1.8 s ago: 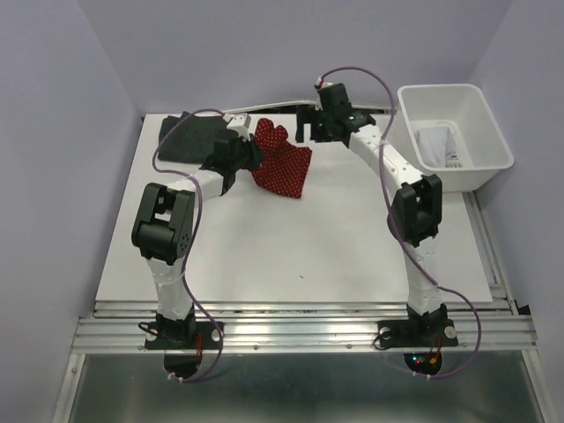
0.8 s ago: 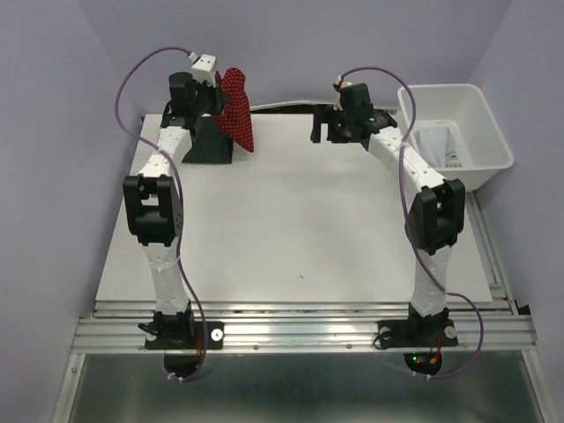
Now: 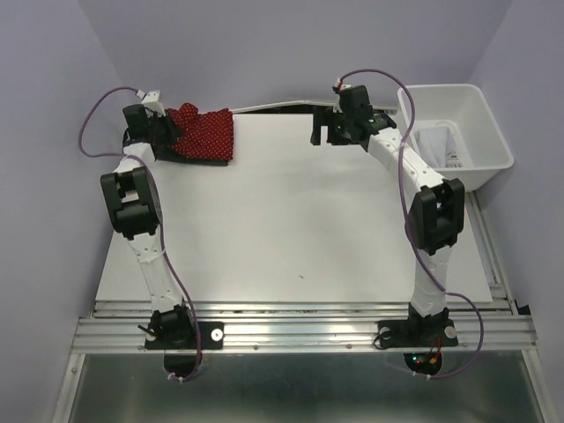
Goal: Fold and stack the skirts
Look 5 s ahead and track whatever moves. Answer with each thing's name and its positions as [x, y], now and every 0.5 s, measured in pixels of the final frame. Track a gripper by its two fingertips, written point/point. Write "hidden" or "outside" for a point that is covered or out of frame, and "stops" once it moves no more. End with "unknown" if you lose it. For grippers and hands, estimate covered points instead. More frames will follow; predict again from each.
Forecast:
red polka-dot skirt: [201, 135] [199, 136] [198, 137] [198, 137] [194, 137] [188, 137] stops
white skirt: [435, 146] [435, 146] [435, 146] [435, 146] [435, 146] [435, 146] [435, 146] [435, 146] [446, 132] [432, 101] [363, 143]
robot's left gripper: [180, 131]/[182, 131] [163, 140]/[184, 136] [150, 108]/[156, 108] [181, 119]/[182, 119] [164, 133]/[183, 132] [121, 56]/[156, 58] [191, 122]/[219, 128] [202, 133]/[230, 139] [202, 135]/[229, 140] [203, 133]/[230, 138] [184, 122]/[212, 130]
robot's right gripper: [313, 140]/[339, 139] [312, 140]/[339, 139] [312, 141]/[338, 139] [312, 143]/[338, 142] [315, 146]/[341, 143] [351, 119]/[383, 112] [440, 112]/[472, 117] [424, 133]/[451, 138] [434, 129]/[434, 129] [468, 36]/[469, 36] [329, 126]/[330, 125]

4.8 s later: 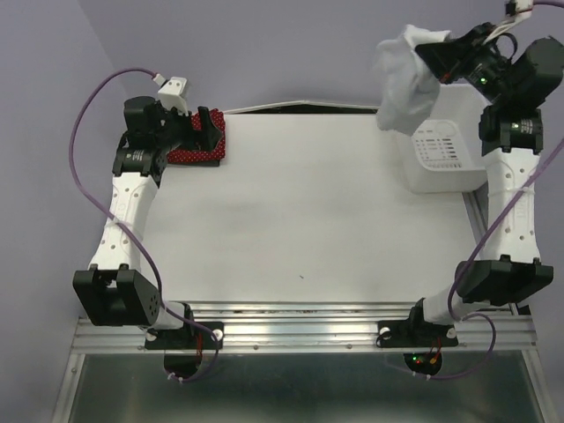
white skirt: [407, 79] [313, 216] [318, 216] [318, 214] [318, 214] [318, 214] [317, 211] [308, 188] [298, 152] [299, 135] [304, 175]
robot's left gripper: [194, 127]/[221, 132] [191, 138]/[217, 149] [231, 195]/[240, 215] [263, 212]/[259, 226] [276, 220]/[268, 232] [276, 225]/[267, 236] [277, 233]/[277, 233] [254, 173]/[254, 173] [251, 115]/[251, 115] [244, 79]/[244, 79] [251, 212]/[251, 212]
robot's right gripper: [414, 46]/[415, 46] [308, 180]/[317, 175] [335, 183]/[353, 168] [381, 265]/[378, 246] [371, 249]/[365, 233] [361, 243]/[361, 243] [360, 242]/[360, 242] [363, 187]/[363, 187] [363, 111]/[363, 111] [363, 84]/[363, 84] [358, 208]/[358, 208]

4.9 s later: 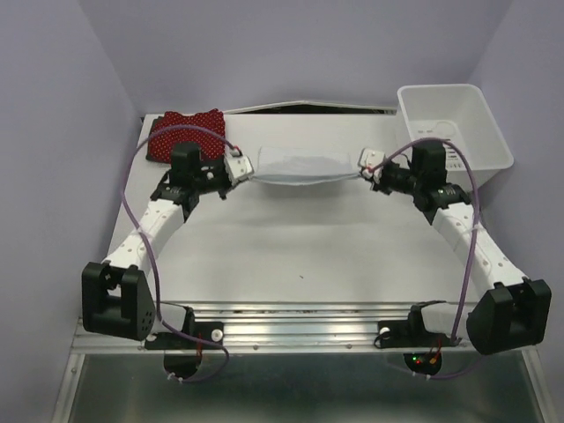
white skirt: [304, 166] [306, 213] [306, 213] [305, 214] [285, 225] [291, 200] [293, 200] [293, 200] [293, 202] [293, 203] [293, 207]
robot's left gripper: [249, 178]/[249, 178] [250, 239]/[245, 257] [263, 210]/[267, 215] [259, 211]/[264, 214] [266, 204]/[269, 205] [273, 168]/[278, 171] [237, 193]/[244, 205] [237, 222]/[241, 235] [247, 236]/[247, 249] [255, 241]/[255, 248] [252, 246]/[252, 246]
robot's right gripper: [359, 173]/[359, 173] [369, 257]/[369, 226] [349, 205]/[356, 192] [343, 235]/[346, 227] [318, 273]/[319, 265] [290, 252]/[293, 235] [355, 239]/[355, 222] [353, 237]/[351, 222] [350, 228]/[350, 228] [350, 233]/[350, 233] [355, 234]/[355, 234]

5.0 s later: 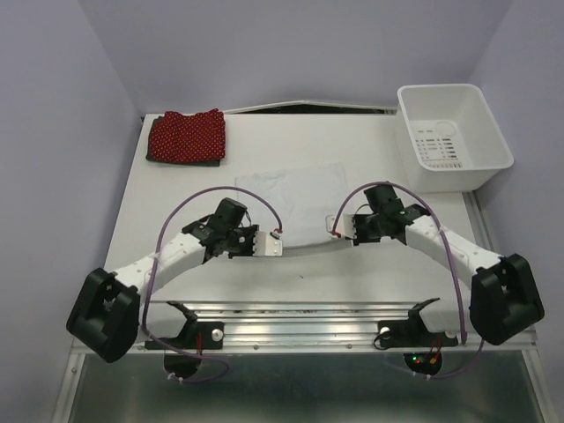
white skirt: [293, 207] [293, 219] [290, 216] [291, 211] [292, 213] [297, 220] [296, 225] [297, 225] [292, 222] [273, 207] [283, 213]
robot's left gripper: [252, 246]/[252, 246] [245, 240]/[245, 240] [242, 202]/[242, 202] [237, 188]/[242, 197] [231, 191]/[240, 200] [243, 226]/[249, 229] [228, 192]/[242, 195] [241, 203]/[249, 201] [250, 205]/[250, 205] [235, 173]/[236, 174] [270, 192]/[270, 192]
robot's right gripper: [355, 234]/[355, 234] [354, 221]/[354, 221] [345, 201]/[345, 201] [341, 202]/[343, 183] [331, 187]/[335, 176] [335, 209]/[337, 204] [340, 224]/[342, 219] [335, 212]/[338, 206] [333, 203]/[337, 198] [350, 173]/[360, 168] [334, 224]/[343, 230]

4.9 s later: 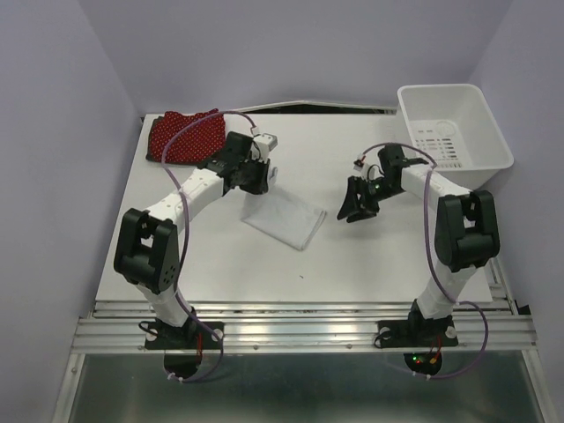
white skirt: [283, 212] [285, 216] [287, 220] [289, 225] [291, 226] [293, 226] [294, 227] [294, 226] [294, 221] [308, 217] [323, 213]
robot's left gripper: [265, 189]/[266, 189] [269, 194]/[270, 194] [283, 201]/[284, 201] [294, 212]/[295, 213] [301, 215]/[302, 215] [306, 219]/[307, 219] [300, 222]/[317, 229] [272, 171]/[296, 180] [289, 166]/[298, 174] [263, 166]/[274, 170] [251, 162]/[263, 166]
robot's right gripper: [337, 218]/[346, 221] [321, 220]/[328, 227] [318, 226]/[321, 229] [318, 226]/[321, 229] [318, 226]/[321, 229] [318, 226]/[321, 229] [318, 226]/[321, 229] [339, 212]/[347, 215] [296, 241]/[302, 235] [301, 240]/[306, 232] [347, 213]/[349, 204]

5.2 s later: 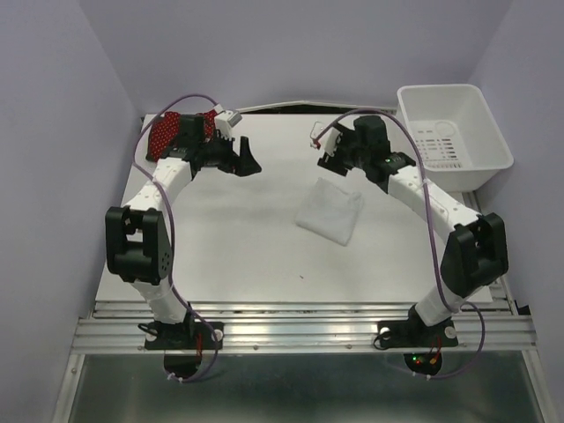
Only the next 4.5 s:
robot's left gripper: [244, 161]/[261, 168] [238, 189]/[258, 186] [230, 183]/[253, 179] [258, 206]/[274, 205] [278, 218]/[289, 214] [284, 215]/[296, 209] [265, 199]/[279, 199] [249, 206]/[264, 205] [248, 208]/[263, 206] [269, 222]/[285, 219]
robot's right gripper: [328, 161]/[337, 140] [308, 183]/[321, 178] [308, 191]/[322, 188] [303, 195]/[303, 195] [295, 197]/[295, 197] [297, 196]/[300, 196] [294, 197]/[307, 196] [294, 199]/[307, 195] [300, 197]/[305, 196] [293, 197]/[296, 197]

